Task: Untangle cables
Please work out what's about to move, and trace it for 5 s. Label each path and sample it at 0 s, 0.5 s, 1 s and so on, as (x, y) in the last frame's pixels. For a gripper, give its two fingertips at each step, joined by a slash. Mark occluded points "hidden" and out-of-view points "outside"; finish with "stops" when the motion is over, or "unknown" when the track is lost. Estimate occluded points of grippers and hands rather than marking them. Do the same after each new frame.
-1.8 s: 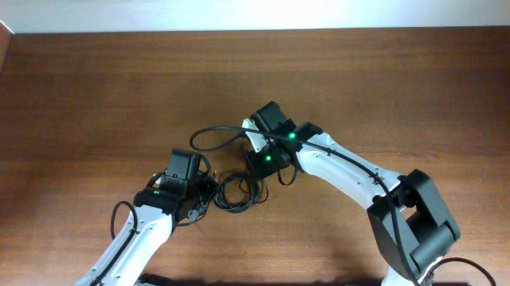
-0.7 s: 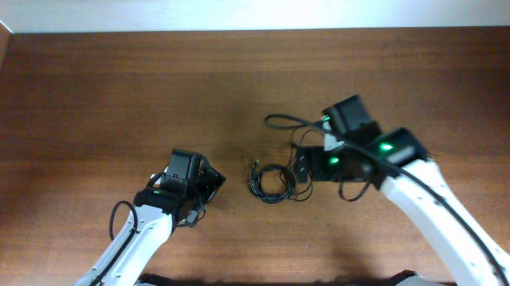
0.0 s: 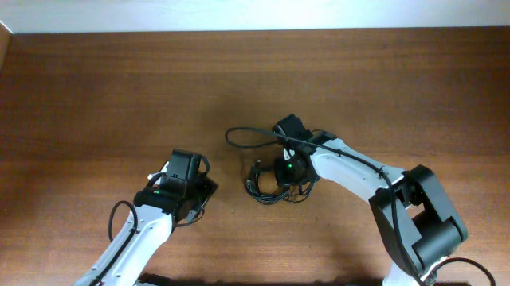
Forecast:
short black cable: (269, 184) (266, 172) (261, 180) (279, 180) (279, 180) (288, 183) (242, 186) (213, 190) (217, 188) (226, 211) (232, 215)
long black cable bundle: (277, 183) (277, 171) (273, 180) (289, 180) (289, 180) (297, 181) (254, 183) (225, 187) (227, 188) (234, 209) (236, 214)
robot's left gripper: (198, 203)/(212, 182) (236, 182)/(244, 177) (222, 164)/(231, 147) (236, 202)/(241, 183) (252, 192)/(255, 183) (267, 202)/(271, 195) (206, 149)/(206, 149) (186, 200)/(186, 198) (178, 220)/(192, 187) (188, 195)/(212, 170) (212, 176)/(235, 168)
robot's right gripper: (286, 179)/(287, 179) (272, 174)/(272, 174) (273, 181)/(273, 181) (287, 178)/(287, 178) (287, 178)/(287, 178) (286, 178)/(286, 178) (299, 180)/(302, 180) (238, 183)/(256, 184) (223, 193)/(232, 192) (229, 198)/(229, 198) (223, 192)/(223, 192)

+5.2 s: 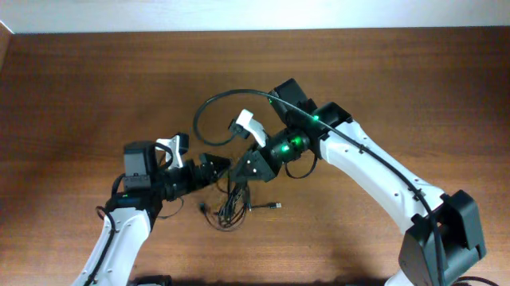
short black cable: (232, 207) (234, 192) (241, 185) (263, 176) (264, 169) (261, 160) (259, 152) (244, 204) (244, 204) (240, 202) (232, 192)
long black cable bundle: (235, 207) (238, 193) (246, 185) (270, 174) (268, 164) (264, 157) (260, 149) (241, 204) (241, 204) (239, 202) (232, 193)
robot's left gripper: (209, 173)/(229, 163) (221, 173)/(242, 176) (174, 122)/(189, 117) (183, 172)/(215, 161) (188, 182)/(218, 167) (188, 182)/(218, 167) (188, 182)/(218, 167) (189, 183)/(219, 168) (193, 184)/(223, 170) (215, 203)/(224, 197) (221, 188)/(242, 178)
robot's right gripper: (233, 177)/(233, 177) (239, 172)/(239, 172) (273, 184)/(273, 184) (246, 149)/(262, 142) (258, 169)/(269, 166) (250, 186)/(250, 186) (252, 162)/(253, 162) (251, 170)/(275, 160) (257, 200)/(274, 195) (259, 192)/(259, 192) (243, 180)/(243, 180)

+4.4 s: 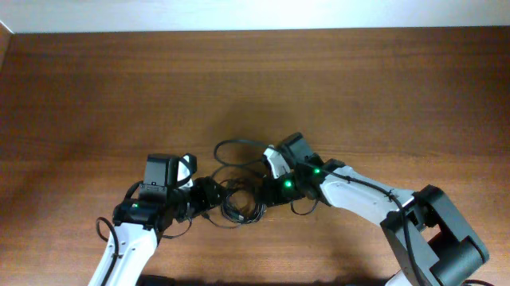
short black cable: (241, 203) (233, 193) (225, 184) (218, 176) (225, 181) (240, 191) (247, 196) (225, 160) (243, 178) (244, 175) (242, 165)
long black cable bundle: (240, 203) (233, 194) (226, 185) (220, 177) (228, 183) (243, 194) (252, 199) (227, 164) (248, 184) (249, 181) (249, 169)
robot's left gripper: (211, 199)/(225, 192) (216, 194)/(235, 182) (206, 174)/(208, 173) (199, 175)/(201, 174) (207, 175)/(210, 173) (232, 175)/(234, 169) (216, 176)/(216, 176) (199, 140)/(199, 140) (217, 157)/(217, 157) (236, 165)/(236, 165) (218, 147)/(218, 147)
robot's right gripper: (256, 198)/(256, 198) (245, 180)/(245, 180) (245, 164)/(245, 164) (264, 173)/(272, 174) (241, 179)/(257, 178) (266, 189)/(266, 189) (272, 198)/(272, 198) (313, 207)/(323, 208) (240, 185)/(263, 192) (274, 148)/(302, 169) (270, 166)/(299, 186)

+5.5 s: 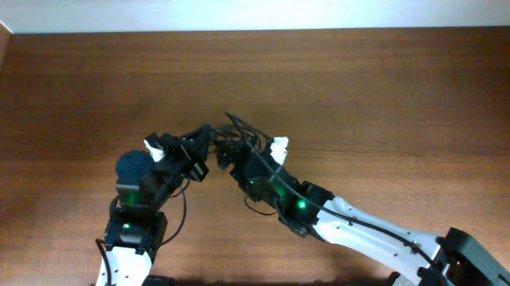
short black cable: (239, 143) (244, 144) (244, 157) (252, 165) (264, 169) (275, 178) (281, 185) (260, 175) (226, 166) (209, 156) (215, 151)
long black cable bundle: (245, 146) (255, 150) (275, 160) (273, 165) (282, 169) (288, 177) (289, 183) (271, 180) (233, 174) (212, 166) (226, 164)
robot's left gripper: (208, 126)/(208, 126) (214, 132)/(214, 132) (169, 142)/(169, 142) (218, 153)/(222, 144) (215, 134)/(235, 125) (235, 179)/(255, 177) (246, 160)/(270, 193) (267, 160)/(267, 160) (187, 136)/(187, 136) (220, 141)/(220, 141) (241, 95)/(241, 95)
robot's right gripper: (218, 148)/(239, 171) (256, 140)/(261, 150) (326, 158)/(326, 158) (277, 155)/(277, 155) (305, 151)/(306, 151) (310, 165)/(312, 165) (298, 164)/(298, 164) (310, 165)/(310, 166) (318, 166)/(318, 166) (305, 170)/(326, 172) (262, 152)/(282, 146)

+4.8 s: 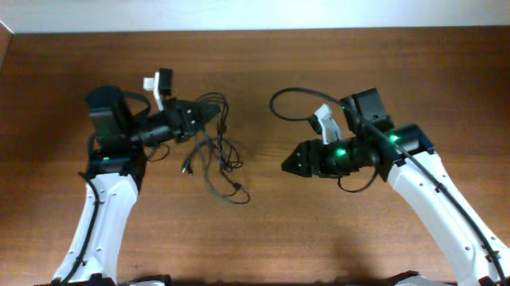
short black cable: (211, 147) (221, 158) (231, 168) (235, 175) (230, 177) (225, 178) (224, 181) (228, 186) (238, 166) (232, 179) (226, 193)
long black cable bundle: (220, 159) (236, 171) (252, 183) (259, 191) (253, 193) (247, 194) (248, 196) (258, 199) (262, 185) (259, 196) (256, 206)
robot's left gripper: (220, 108)/(220, 108) (241, 90)/(241, 90) (215, 93)/(215, 93) (197, 156)/(197, 156) (186, 158)/(186, 158) (192, 139)/(193, 137) (193, 147)/(193, 147) (213, 185)/(213, 185) (234, 122)/(234, 122) (240, 129)/(240, 129) (205, 148)/(205, 148)
robot's right gripper: (283, 167)/(301, 168) (247, 147)/(265, 143) (281, 163)/(281, 163) (304, 168)/(304, 167) (403, 188)/(409, 195) (291, 219)/(311, 218) (295, 219)/(296, 219) (405, 168)/(406, 169) (328, 185)/(338, 188) (257, 189)/(273, 173) (279, 191)/(279, 191)

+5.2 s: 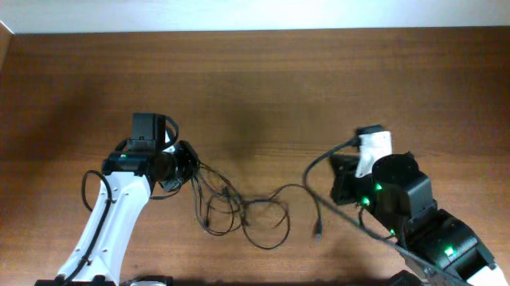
short black cable: (223, 199) (234, 176) (235, 171) (254, 144) (255, 147) (254, 150) (242, 155) (233, 153) (189, 117) (148, 133) (180, 165)
long black cable bundle: (255, 211) (260, 193) (263, 191) (284, 168) (281, 161) (274, 156) (265, 165) (275, 164) (323, 140) (352, 152) (354, 156)
robot's left gripper: (198, 167)/(198, 167) (225, 131)/(226, 130) (231, 121)/(231, 120) (225, 102)/(225, 102) (215, 145)/(215, 145) (241, 130)/(241, 130) (234, 123)/(234, 123) (231, 131)/(238, 120) (150, 82)/(150, 82) (53, 107)/(53, 107) (173, 133)/(173, 133)
robot's right gripper: (331, 157)/(331, 157) (306, 179)/(321, 181) (249, 200)/(267, 195) (316, 197)/(316, 197) (334, 147)/(334, 147) (316, 141)/(329, 145) (247, 185)/(254, 152) (252, 160)/(252, 160) (382, 136)/(382, 136) (422, 146)/(423, 146) (382, 146)/(383, 146)

